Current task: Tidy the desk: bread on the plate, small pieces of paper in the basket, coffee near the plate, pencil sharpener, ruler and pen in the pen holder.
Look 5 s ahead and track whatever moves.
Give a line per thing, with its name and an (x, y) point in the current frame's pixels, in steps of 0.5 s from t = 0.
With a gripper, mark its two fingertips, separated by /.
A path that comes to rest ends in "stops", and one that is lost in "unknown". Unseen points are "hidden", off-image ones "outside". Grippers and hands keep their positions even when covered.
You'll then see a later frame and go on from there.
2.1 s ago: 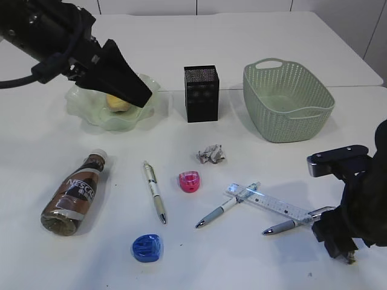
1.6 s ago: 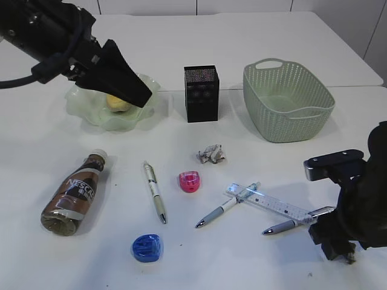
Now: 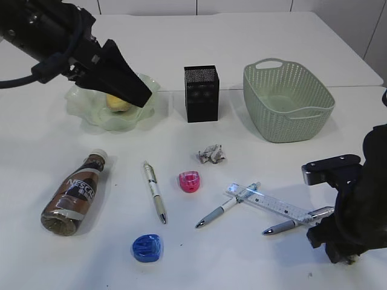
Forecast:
small crumpled paper scrap: (349, 257) (351, 262) (358, 248) (333, 140) (311, 67) (297, 56) (295, 82) (285, 91) (267, 106) stops
robot's left gripper: (132, 95)/(146, 99) (133, 95)/(146, 99) (133, 95)/(146, 99) (134, 94)/(147, 98) (134, 94)/(147, 97) (134, 95)/(147, 98) (134, 95)/(147, 98) (134, 98)/(146, 100) (134, 98)/(146, 100) (132, 104)/(145, 105) (130, 109)/(143, 111)
robot's right gripper: (333, 260)/(356, 252) (343, 261)/(352, 258) (350, 250)/(359, 248) (323, 123)/(333, 122) (301, 52)/(309, 50) (296, 50)/(304, 49) (290, 80)/(297, 79) (279, 89)/(295, 87) (284, 74)/(306, 73) (266, 55)/(288, 57) (212, 65)/(233, 63)

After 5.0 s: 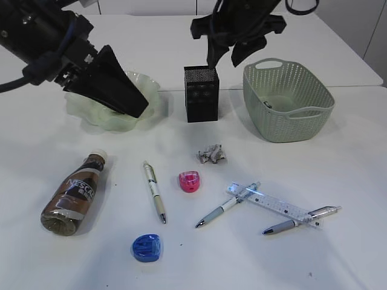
robot's left gripper: (130, 109)/(143, 111) (100, 75)/(116, 79) (65, 79)/(86, 84) (61, 80)/(83, 84) stops
robot's right gripper: (212, 65)/(233, 63) (210, 107)/(231, 102) (207, 126)/(228, 121) (208, 146)/(227, 142) (205, 148)/(227, 141) (202, 146)/(224, 140) (201, 144)/(223, 138) (202, 153)/(224, 147) (202, 153)/(224, 147) (201, 162)/(223, 156) (204, 159)/(217, 156)

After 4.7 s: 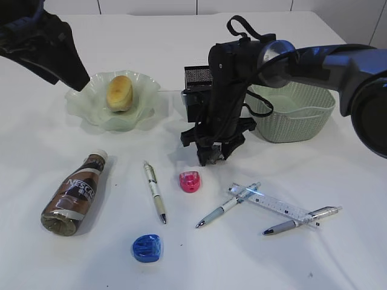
larger crumpled paper ball: (213, 155) (213, 148) (213, 141) (213, 134) (232, 83) (283, 60) (296, 66) (296, 77) (288, 110) (300, 112) (300, 114)
robot's left gripper: (60, 80)/(82, 85) (60, 80)/(82, 85) (63, 80)/(84, 84) (69, 80)/(90, 82) (70, 80)/(91, 82) (70, 80)/(90, 82) (70, 80)/(90, 82) (70, 80)/(91, 82) (57, 81)/(80, 83) (22, 79)/(49, 83) (30, 94)/(69, 96)
robot's right gripper: (202, 162)/(222, 157) (206, 158)/(214, 156) (212, 157)/(216, 156) (208, 134)/(212, 134) (219, 83)/(223, 83) (275, 59)/(279, 59) (294, 64)/(298, 63) (295, 76)/(299, 75) (284, 88)/(304, 86) (281, 88)/(306, 86) (281, 67)/(306, 67)

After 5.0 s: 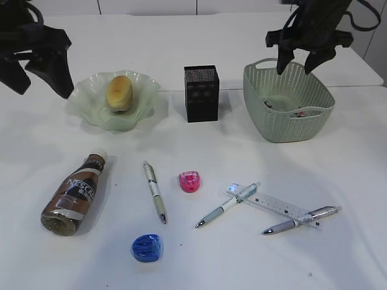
brown Nescafe coffee bottle: (74, 193) (74, 193) (74, 193) (74, 193) (74, 193) (74, 193) (74, 193) (74, 193) (71, 192) (64, 181) (50, 160)
robot's left gripper: (28, 91)/(66, 94) (50, 126)/(88, 128) (58, 156)/(93, 161) (63, 171)/(96, 176) (68, 182)/(100, 187) (70, 181)/(101, 185) (71, 179)/(101, 183) (69, 185)/(100, 190) (74, 184)/(91, 187) (70, 181)/(86, 184) (55, 142)/(73, 144)
robot's right gripper: (280, 70)/(305, 70) (287, 33)/(315, 36) (299, 25)/(330, 30) (318, 31)/(352, 37) outside/(376, 4) outside stops

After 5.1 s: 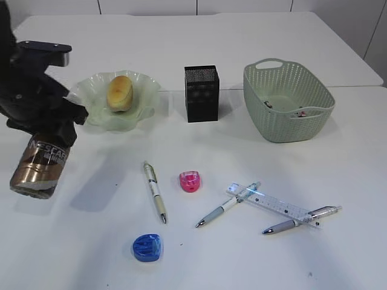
brown Nescafe coffee bottle: (46, 154) (54, 124) (61, 94) (61, 86) (70, 114) (74, 124) (76, 127) stops
robot's left gripper: (50, 139)/(68, 141) (60, 108)/(77, 110) (56, 81)/(72, 83) (54, 74)/(71, 76) (64, 100)/(80, 102) (69, 112)/(85, 114) (69, 114)/(86, 116) (69, 114)/(86, 116) (64, 108)/(91, 112) (58, 94)/(88, 98) (51, 82)/(82, 88)

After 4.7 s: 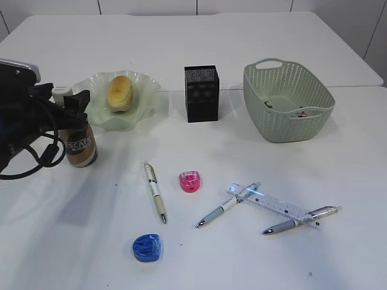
robot's left gripper: (55, 90)/(86, 95) (46, 71)/(78, 77) (20, 49)/(55, 57) outside outside outside outside outside outside outside outside
robot's right gripper: outside outside outside outside outside (227, 78)/(261, 84) (237, 109)/(271, 110) (209, 136)/(241, 136) (201, 149)/(230, 149) (192, 157)/(218, 157) (189, 156)/(216, 156)

